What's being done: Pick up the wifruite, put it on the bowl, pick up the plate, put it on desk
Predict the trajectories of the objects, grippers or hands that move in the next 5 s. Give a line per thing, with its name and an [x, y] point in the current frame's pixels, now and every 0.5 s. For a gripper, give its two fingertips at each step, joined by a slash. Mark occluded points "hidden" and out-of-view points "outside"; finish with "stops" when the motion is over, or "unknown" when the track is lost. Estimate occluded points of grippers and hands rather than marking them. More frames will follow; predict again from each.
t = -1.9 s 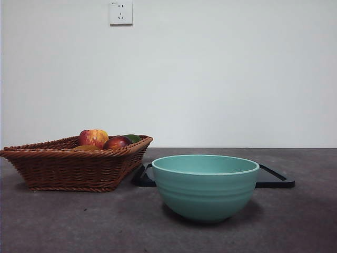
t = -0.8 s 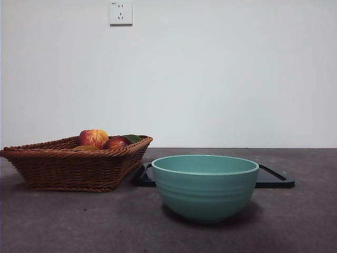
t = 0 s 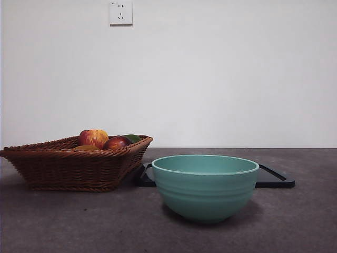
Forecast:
brown kiwi fruit: [85, 158] [85, 158] [85, 158] [85, 158] [85, 158] [86, 157] [99, 94] [166, 94] [196, 162] [205, 183] [209, 187]
left gripper: outside outside [14, 41]/[52, 5] [49, 89]/[89, 75] [65, 144]/[104, 142] [72, 154]/[98, 153] [85, 88]/[117, 90] [151, 89]/[188, 88] [182, 159]/[219, 160] [188, 163]/[227, 163] [171, 99]/[209, 89]

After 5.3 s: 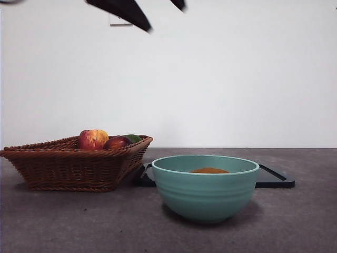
brown kiwi fruit: [209, 187] [209, 187] [209, 187] [209, 187] [209, 187] [209, 187] [208, 166] [207, 144] hidden hidden hidden
teal bowl: [205, 188] [205, 188] [205, 188] [205, 188] [205, 188] [205, 188] [205, 166] [204, 144] [199, 160] stops
left gripper: [150, 31]/[184, 9] outside [74, 71]/[105, 38] [73, 76]/[103, 44] stops
right gripper: outside outside outside outside [237, 130]/[267, 140] [230, 173]/[240, 174] [230, 157]/[236, 157] [228, 137]/[234, 138] [220, 144]/[234, 150] [240, 69]/[261, 74] outside

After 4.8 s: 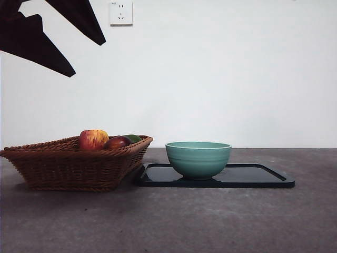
brown kiwi fruit: hidden hidden hidden hidden hidden hidden hidden hidden hidden [204, 143] [179, 77]
left gripper: [73, 75]/[103, 44] [73, 75]/[103, 44] [73, 75]/[103, 44] [74, 74]/[105, 43] [74, 74]/[104, 43] [115, 49]/[142, 20] [181, 85]/[205, 72] [193, 147]/[213, 144] [192, 160]/[209, 157] [195, 145]/[212, 145] [168, 72]/[190, 68]

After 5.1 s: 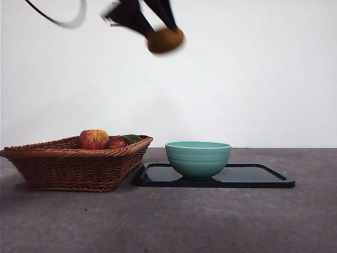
brown kiwi fruit: [165, 41] [64, 2] [66, 101] [76, 159] stops
teal bowl: [199, 160] [199, 160] [199, 160] [199, 160] [199, 160] [199, 160] [199, 160] [199, 157] [201, 113] [200, 149] [204, 184]
left gripper: [152, 37]/[176, 31] outside [51, 95]/[81, 93] [62, 151]/[90, 147] [58, 101]/[90, 92] [63, 16]/[86, 0] [60, 12]/[84, 0] [60, 12]/[84, 0] [59, 13]/[83, 0] stops
right gripper: outside outside outside outside outside outside [229, 81]/[257, 94] [211, 148]/[235, 156] [226, 109]/[232, 110] [229, 136]/[236, 136] [233, 173]/[240, 173]

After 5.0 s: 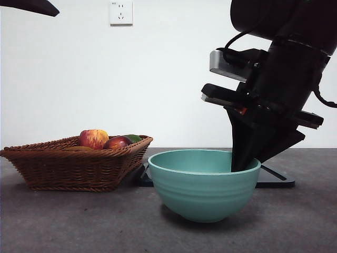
right gripper: [233, 174]/[240, 174] [219, 157]/[257, 163] [248, 34]/[280, 56] [272, 33]/[279, 39] [271, 32]/[278, 38] [271, 32]/[278, 38] [271, 32]/[278, 38] [271, 32]/[278, 38] [273, 27]/[280, 33] outside outside

